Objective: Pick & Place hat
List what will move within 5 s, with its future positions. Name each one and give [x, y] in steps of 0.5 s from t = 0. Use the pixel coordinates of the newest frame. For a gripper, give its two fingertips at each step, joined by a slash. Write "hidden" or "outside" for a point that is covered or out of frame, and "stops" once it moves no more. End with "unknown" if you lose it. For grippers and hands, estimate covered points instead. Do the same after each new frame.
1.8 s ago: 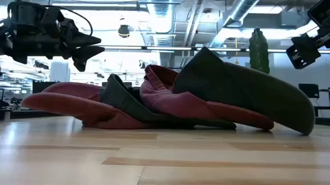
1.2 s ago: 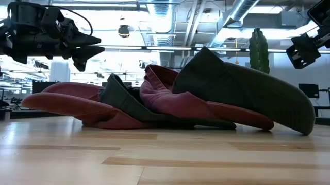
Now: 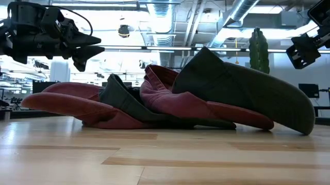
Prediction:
robot's left gripper: [104, 49]/[101, 42] [104, 49]/[101, 42] [105, 42]/[101, 36] [88, 27]/[75, 19] [115, 37]/[107, 28] [111, 44]/[103, 33] [117, 49]/[112, 40] [115, 47]/[109, 37] stops
robot's right gripper: [329, 18]/[294, 42] [329, 18]/[294, 42] outside outside outside outside [269, 10]/[260, 28] outside/[264, 17] outside/[263, 13] [257, 43]/[247, 56] [264, 84]/[259, 91]

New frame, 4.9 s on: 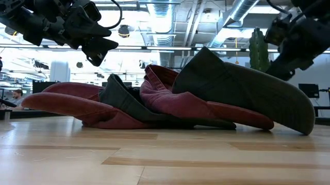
dark green baseball cap: [241, 88] [243, 86] [244, 86] [245, 90] [246, 94] [235, 85] [212, 56] [199, 21] stops
robot's left gripper: [117, 46]/[110, 35] [118, 46]/[112, 36] [118, 46]/[112, 36] [118, 46]/[112, 36] [118, 46]/[112, 36] [118, 46]/[112, 36] [118, 46]/[112, 36] [121, 37]/[114, 27] [119, 6]/outside outside [143, 14]/[140, 2]
robot's right gripper: [263, 80]/[258, 87] [262, 105]/[259, 107] [260, 104]/[255, 109] [263, 105]/[258, 109] [261, 103]/[260, 103] [254, 86]/[254, 86] [235, 55]/[235, 55] [227, 23]/[227, 24] stops

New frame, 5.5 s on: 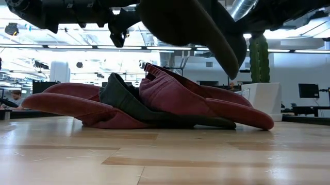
dark green baseball cap: [200, 25] [195, 31] [196, 30] [195, 30] [194, 30] [194, 31] [194, 32] [193, 33] [194, 33] [196, 35] [199, 39]
robot's left gripper: [149, 14]/[145, 0] [148, 11]/outside [148, 13]/outside [149, 17]/[145, 5] [149, 18]/[145, 5] [155, 27]/[153, 15] [158, 21]/[155, 7] [157, 20]/[152, 6] [158, 35]/[154, 19] [159, 38]/[158, 28] [158, 35]/[158, 32]

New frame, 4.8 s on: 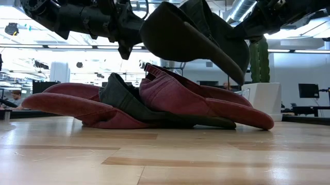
dark green baseball cap: [197, 37] [202, 43] [193, 44] [184, 46] [171, 44] [155, 41] [142, 41] [136, 53] [133, 59] [134, 76] [136, 79]
robot's left gripper: [158, 35]/[158, 32] [158, 35]/[158, 32] [158, 35]/[158, 32] [159, 29]/[159, 25] outside outside [135, 15]/[136, 12] [131, 28]/[132, 26] [128, 33]/[129, 32] [132, 53]/[133, 52] [137, 53]/[138, 51]

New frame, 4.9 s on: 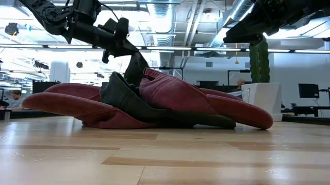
dark green baseball cap: [137, 79] [136, 80] [136, 77] [137, 73] [139, 71] [140, 61] [141, 54] [143, 57] [149, 54] [149, 51] [151, 56]
robot's left gripper: [137, 53]/[138, 51] [134, 55]/[135, 53] [132, 50]/[133, 48] [131, 48]/[132, 46] [134, 45]/[134, 43] [135, 34]/[135, 32] [135, 22]/[135, 19] [141, 35]/[141, 32] [143, 26]/[143, 23] [144, 25]/[143, 22] [146, 33]/[146, 31]

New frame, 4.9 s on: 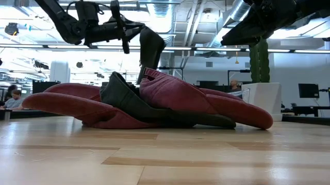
dark green baseball cap: [151, 53] [149, 65] [149, 64] [149, 62] [149, 62] [150, 62] [150, 63] [149, 65] [149, 69] stops
robot's left gripper: [145, 29]/[145, 27] [148, 40]/[148, 38] [147, 35]/[147, 32] [147, 37]/[146, 35] [147, 37]/[147, 35] [147, 38]/[147, 36] [146, 39]/[146, 37] [146, 41]/[146, 38] [146, 46]/[146, 43] [146, 50]/[146, 47] [146, 50]/[146, 47]

